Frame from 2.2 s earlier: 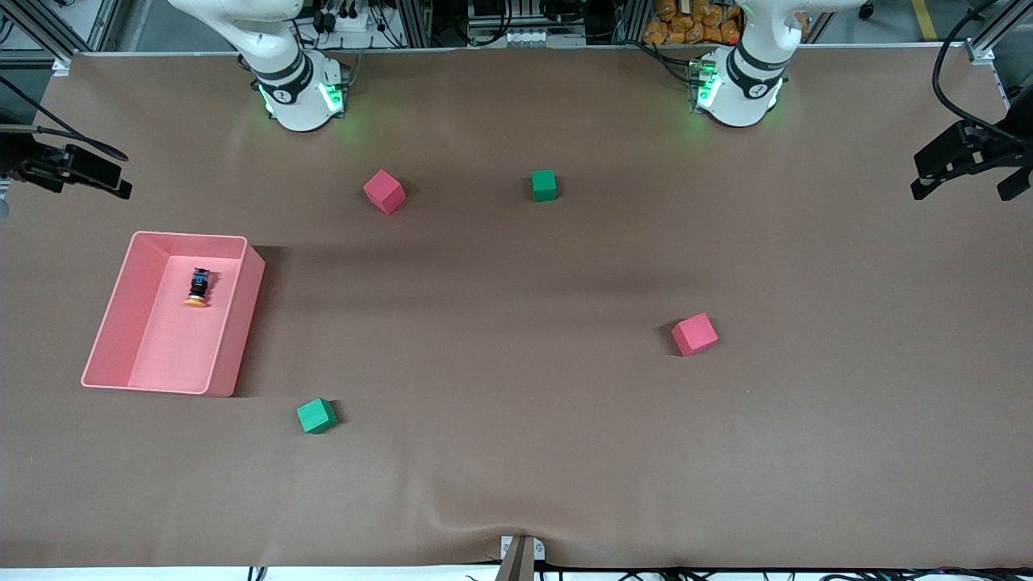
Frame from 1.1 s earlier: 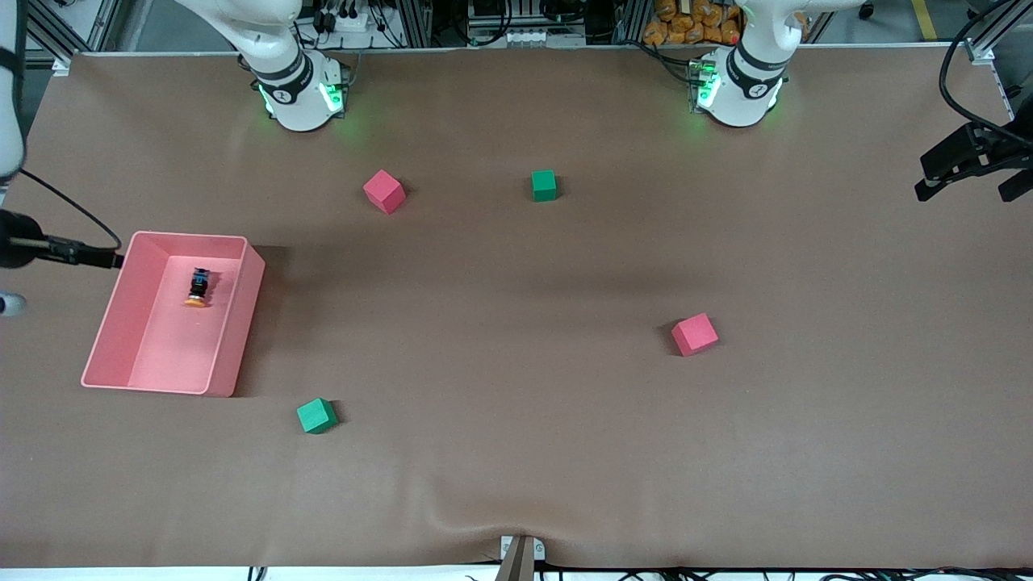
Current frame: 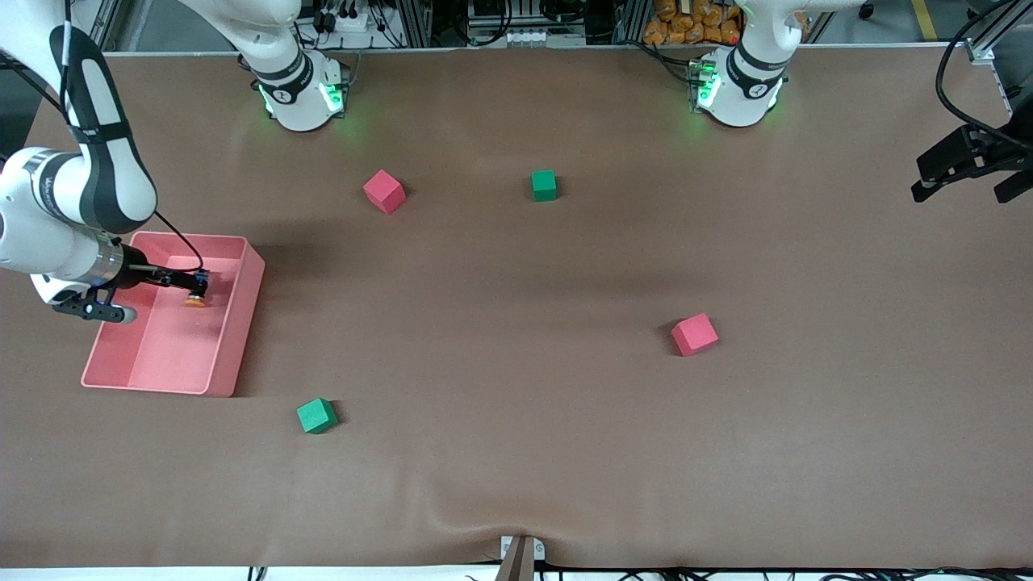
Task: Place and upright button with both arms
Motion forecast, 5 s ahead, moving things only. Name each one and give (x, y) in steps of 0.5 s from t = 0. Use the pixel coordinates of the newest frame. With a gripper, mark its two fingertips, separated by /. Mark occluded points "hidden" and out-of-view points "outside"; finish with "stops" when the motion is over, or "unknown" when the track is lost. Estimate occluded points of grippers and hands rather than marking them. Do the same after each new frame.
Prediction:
black push button with orange cap: (199, 287) (199, 287) (199, 287) (199, 287) (198, 288) (195, 290) (205, 301) (216, 311) (306, 316) (409, 317) (475, 311)
robot's left gripper: (918, 197)/(995, 196) (918, 197)/(995, 196) (916, 197)/(994, 196) (913, 197)/(990, 197) (898, 202)/(971, 203) (898, 203)/(971, 203) (896, 205)/(968, 205) (893, 206)/(965, 207) (890, 208)/(961, 208) (886, 211)/(958, 211) (883, 215)/(953, 215)
robot's right gripper: (152, 278)/(193, 285) (165, 284)/(204, 290) (169, 282)/(207, 287) (172, 287)/(210, 291) (183, 289)/(211, 292) (189, 293)/(204, 295) (169, 302)/(185, 301) (195, 316)/(212, 313) (281, 331)/(298, 326) (400, 328)/(417, 322) (457, 327)/(474, 322)

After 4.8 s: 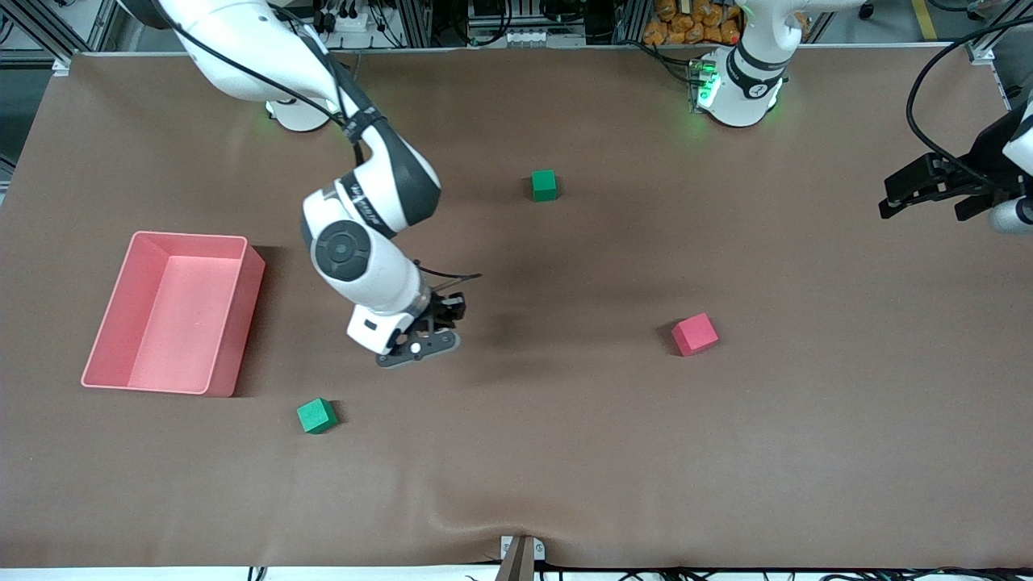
black push button with orange cap: (450, 315) (501, 308) (533, 300) (536, 303) (526, 305) (525, 305) (525, 305) (525, 305) (525, 305) hidden hidden
robot's left gripper: (884, 213)/(955, 214) (882, 215)/(953, 216) (879, 218)/(949, 219) (861, 224)/(930, 227) (813, 240)/(879, 246) (707, 257)/(765, 253) (612, 270)/(665, 267) (558, 281)/(606, 277) (523, 284)/(568, 280) (515, 302)/(558, 298) (502, 303)/(544, 299)
robot's right gripper: (435, 329)/(453, 324) (483, 320)/(499, 316) (513, 309)/(529, 305) (503, 319)/(537, 312) (470, 322)/(515, 319) (371, 322)/(423, 324) (221, 295)/(277, 297) (100, 273)/(156, 270) (76, 238)/(138, 234) (59, 192)/(124, 186) (53, 187)/(119, 182)

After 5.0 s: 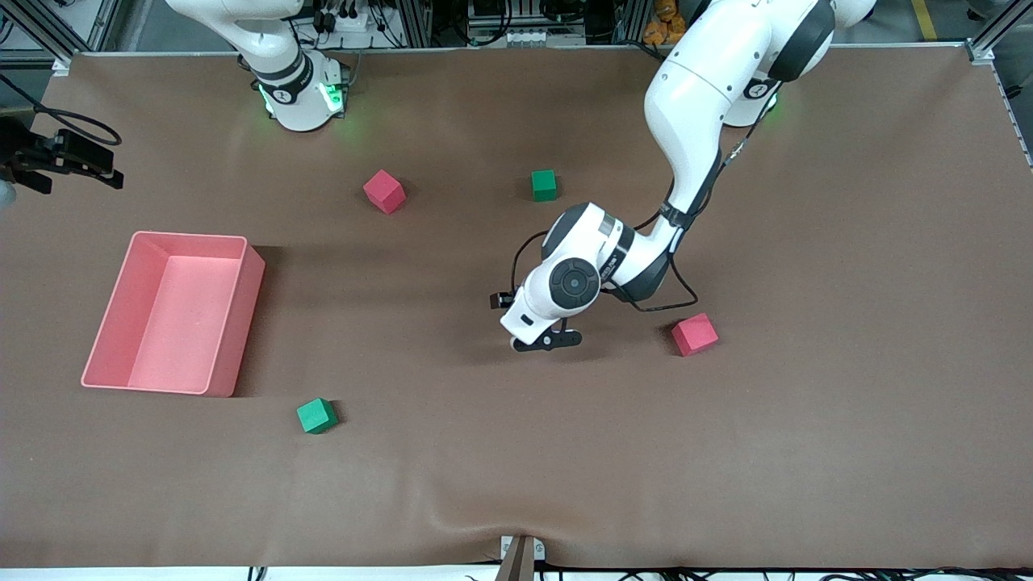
robot's left gripper: (502, 303)/(544, 299) (500, 298)/(540, 295) (503, 298)/(539, 295) (506, 299)/(538, 296) (511, 299)/(534, 296) (515, 298)/(529, 297) (512, 302)/(527, 301) (509, 301)/(525, 299) (495, 297)/(511, 292) (485, 284)/(501, 277) (505, 287)/(520, 279)
robot's right gripper: (53, 187)/(119, 182) (52, 189)/(118, 184) (57, 191)/(123, 185) (60, 192)/(126, 186) (60, 194)/(126, 188) (62, 195)/(127, 189) (61, 195)/(126, 190) (59, 196)/(124, 190) (55, 200)/(122, 195) (56, 200)/(123, 195) (66, 203)/(132, 197)

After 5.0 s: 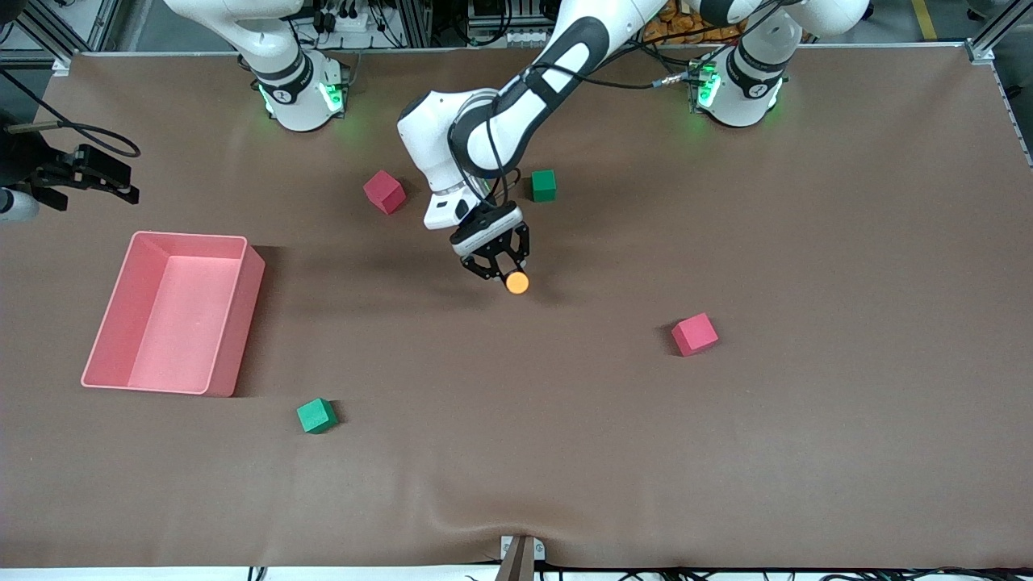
robot's left gripper: (508, 287)/(522, 279) (506, 279)/(520, 270) (512, 279)/(524, 271) (512, 283)/(524, 275) (517, 284)/(529, 276) (516, 284)/(528, 276) (514, 284)/(527, 276) (504, 286)/(530, 269) (495, 281)/(528, 261) (486, 250)/(520, 228) (479, 232)/(519, 206)

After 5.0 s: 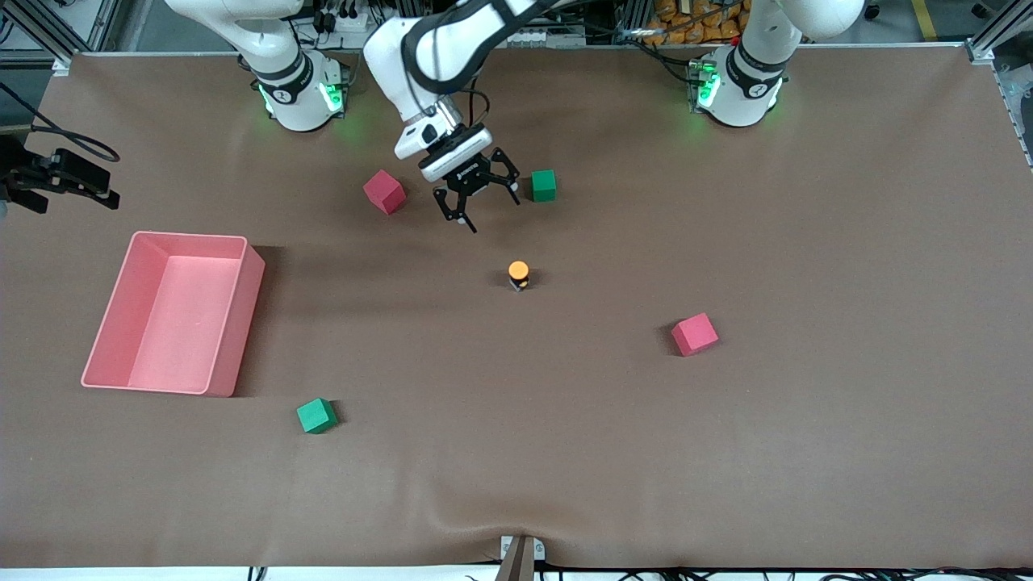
robot's left gripper: (478, 232)/(517, 206) (532, 253)/(583, 227) (626, 300)/(682, 272) (733, 347)/(790, 321) (771, 357)/(829, 333) (800, 311)/(861, 290) (840, 217)/(906, 201) (904, 205)/(975, 197) (944, 199)/(1019, 195) (922, 203)/(995, 198) (921, 203)/(994, 197)

